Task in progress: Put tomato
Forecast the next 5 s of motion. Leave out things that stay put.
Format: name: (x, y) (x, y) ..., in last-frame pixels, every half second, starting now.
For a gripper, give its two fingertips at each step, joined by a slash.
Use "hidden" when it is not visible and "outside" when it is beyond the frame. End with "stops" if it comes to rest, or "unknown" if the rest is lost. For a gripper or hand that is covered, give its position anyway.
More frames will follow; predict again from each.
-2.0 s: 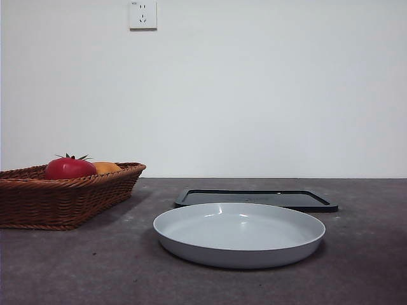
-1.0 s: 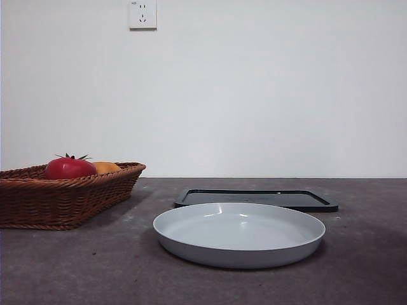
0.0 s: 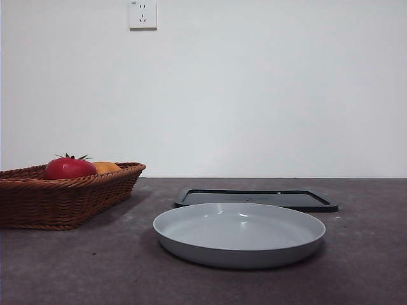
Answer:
red tomato: (70, 180) (70, 180) (70, 180) (70, 180) (70, 180) (70, 180) (70, 180) (70, 180) (70, 180) (75, 154) (90, 93)
left gripper: outside outside outside (47, 7)/(52, 4) (41, 31)/(46, 28) (14, 68)/(56, 38) (25, 127)/(80, 110) (43, 162)/(95, 154) (49, 181)/(99, 177) (55, 159)/(105, 157) (68, 98)/(122, 99)
right gripper: outside outside outside (313, 35)/(319, 40) (302, 31)/(327, 51) (290, 27)/(342, 64) (288, 26)/(345, 66) (288, 26)/(345, 66) (290, 27)/(347, 67) (292, 29)/(350, 69) (293, 29)/(351, 68)

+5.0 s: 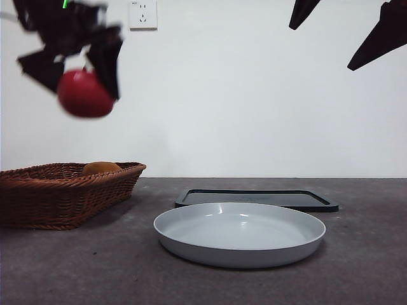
red tomato: (86, 93) (177, 90) (224, 174) (233, 194) (231, 206) (230, 208) (233, 208) (232, 208) (230, 209) (231, 209) (232, 192)
left gripper: (65, 98)/(118, 99) (154, 102)/(215, 95) (201, 179)/(264, 186) (209, 198)/(273, 206) (207, 208)/(275, 218) (201, 170)/(271, 166) (198, 122)/(263, 98) outside outside outside outside
right gripper: (292, 29)/(350, 69) (322, 26)/(384, 62) (343, 8)/(402, 44) (343, 8)/(402, 44) (343, 8)/(402, 44) (342, 4)/(399, 43) (317, 0)/(367, 38) (259, 39)/(307, 68) (197, 140)/(261, 158) (191, 220)/(262, 221) (199, 206)/(259, 203)

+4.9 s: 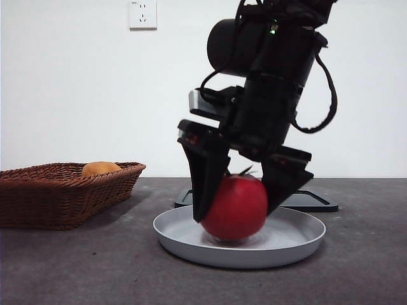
red tomato: (233, 207) (230, 133) (252, 175) (251, 180) stops
right gripper: (197, 222)/(261, 218) (204, 143)/(252, 145) (232, 185)/(269, 184) (242, 148)/(288, 151) (286, 58)/(343, 62) outside outside outside outside outside outside

